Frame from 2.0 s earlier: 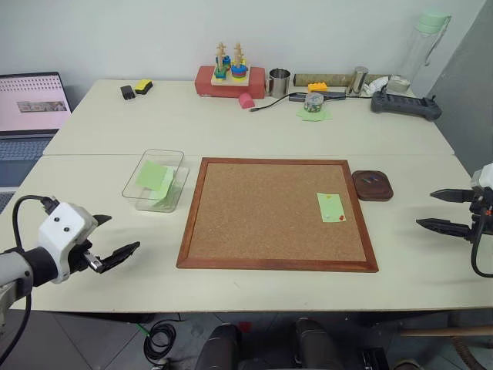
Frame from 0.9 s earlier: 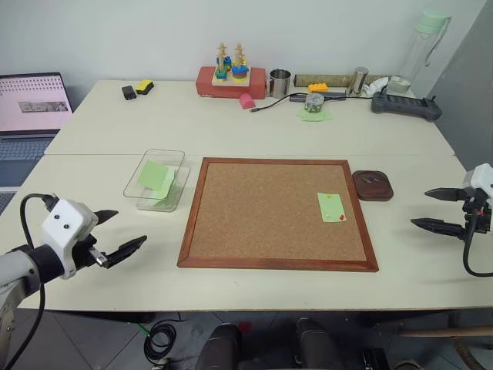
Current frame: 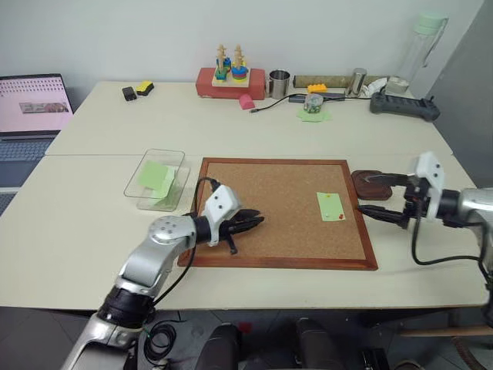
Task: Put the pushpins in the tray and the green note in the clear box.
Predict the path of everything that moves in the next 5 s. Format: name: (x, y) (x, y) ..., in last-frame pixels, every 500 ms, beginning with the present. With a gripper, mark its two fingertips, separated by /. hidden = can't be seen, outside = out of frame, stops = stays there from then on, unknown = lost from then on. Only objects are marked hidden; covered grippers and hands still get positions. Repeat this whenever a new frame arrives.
yellow pushpin: (329, 196) (329, 196) (329, 196) (329, 196) (331, 188) (344, 173) hidden hidden hidden hidden hidden
left gripper: (260, 212)/(264, 218) (270, 214)/(272, 216) (267, 214)/(270, 216) (267, 214)/(270, 217) (267, 214)/(270, 217) (268, 215)/(270, 218) stops
right gripper: (365, 179)/(357, 207) (338, 180)/(325, 203) (333, 184)/(324, 200) (327, 193)/(325, 196) (330, 186)/(329, 189) (347, 173)/(346, 175) (364, 181)/(362, 184) (356, 193)/(353, 201) (348, 205)/(344, 219) (342, 211)/(340, 220) (339, 216)/(338, 220)

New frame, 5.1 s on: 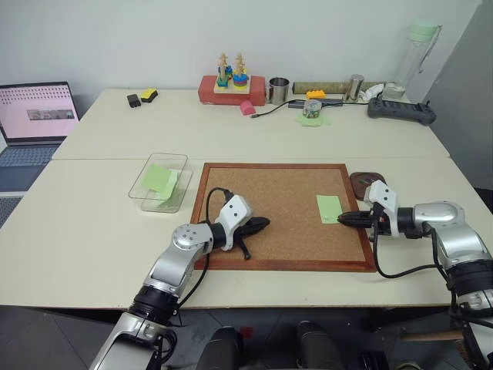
green paper note: (330, 209) (328, 209) (328, 209) (328, 209) (328, 209) (328, 209) (331, 198) (331, 186) (321, 171) (315, 170) (308, 169)
red pushpin: (340, 219) (344, 204) hidden hidden hidden hidden hidden hidden hidden hidden hidden
white pushpin: (327, 217) (327, 217) (327, 217) (327, 217) (327, 217) (327, 217) (329, 207) (330, 195) (318, 184) (310, 185) (303, 187)
left gripper: (268, 219)/(270, 221) (268, 219)/(271, 221) (269, 219)/(271, 221) (269, 219)/(271, 221) (269, 219)/(271, 221) (269, 219)/(271, 221) (269, 218)/(272, 221) (272, 213)/(275, 216) (285, 187)/(293, 189) (294, 176)/(300, 179) (303, 166)/(307, 168)
right gripper: (338, 217)/(337, 220) (350, 196)/(349, 199) (365, 182)/(363, 184) (362, 181)/(355, 191) (337, 197)/(330, 217) (330, 207)/(324, 220) (329, 201)/(326, 209) (327, 194)/(326, 198) (316, 182)/(315, 186) (308, 184)/(307, 188) (300, 185)/(300, 190)

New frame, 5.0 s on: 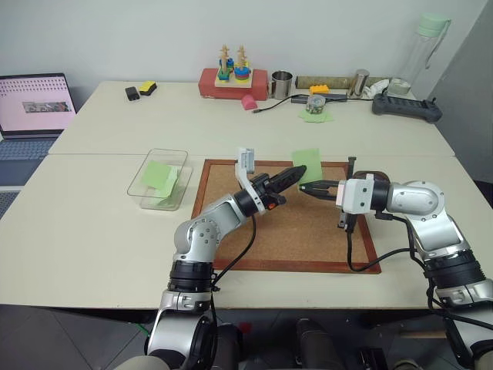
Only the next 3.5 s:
green paper note: (308, 169) (302, 168) (285, 156) (283, 161) (258, 156) (163, 138) (160, 173) (159, 176)
white pushpin: (303, 187) (313, 183) (367, 163) hidden hidden (364, 182) (366, 183) hidden
left gripper: (303, 166)/(307, 168) (295, 165)/(298, 167) (282, 153)/(285, 156) (280, 158)/(283, 160) (255, 153)/(258, 156) (159, 133)/(163, 136) (147, 151)/(157, 159) (139, 152)/(172, 167)
right gripper: (300, 185)/(300, 190) (310, 180)/(309, 185) (366, 161)/(364, 165) (370, 173)/(366, 179) (357, 165)/(351, 178) (317, 123)/(307, 156) (313, 140)/(306, 172) (331, 153)/(324, 183)

